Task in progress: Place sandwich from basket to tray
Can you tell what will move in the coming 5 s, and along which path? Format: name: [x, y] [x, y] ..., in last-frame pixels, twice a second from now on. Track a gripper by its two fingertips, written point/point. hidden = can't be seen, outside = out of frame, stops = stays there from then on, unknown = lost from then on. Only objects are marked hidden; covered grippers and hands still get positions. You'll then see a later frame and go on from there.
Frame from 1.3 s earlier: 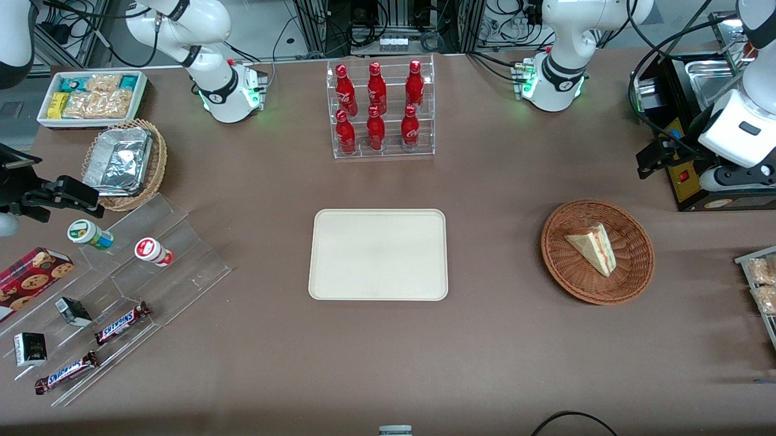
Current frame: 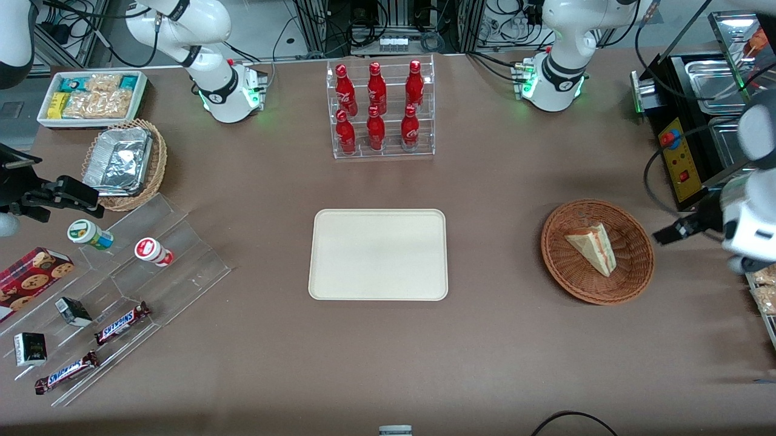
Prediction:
triangular sandwich: [594, 247] [594, 247] [594, 247] [594, 247] [594, 247] [594, 247] [594, 247] [594, 247] [586, 246] [573, 247] [560, 248]
gripper: [656, 237]/[693, 219] [608, 272]/[631, 248] [599, 280]/[618, 254] [593, 278]/[611, 253] [590, 275]/[607, 249] [590, 273]/[608, 247] [592, 268]/[610, 242] [591, 260]/[607, 237] [588, 255]/[600, 237] [596, 245]/[602, 236] [577, 253]/[585, 245]

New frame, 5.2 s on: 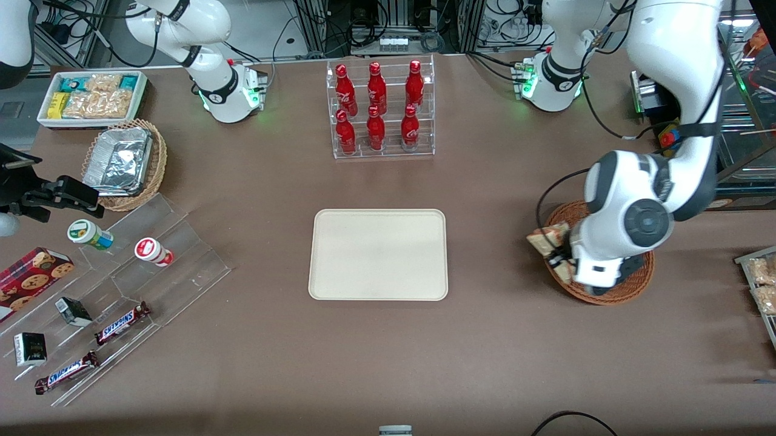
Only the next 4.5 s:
triangular sandwich: [554, 248] [483, 249] hidden hidden hidden [417, 251] stops
gripper: [552, 256]/[561, 250] [478, 261]/[488, 258] [437, 250]/[448, 250] [414, 249]/[425, 249] [408, 250]/[429, 250] [450, 268]/[485, 261] [530, 267]/[569, 257] [587, 255]/[627, 243] [642, 219]/[683, 206] [630, 192]/[676, 183]

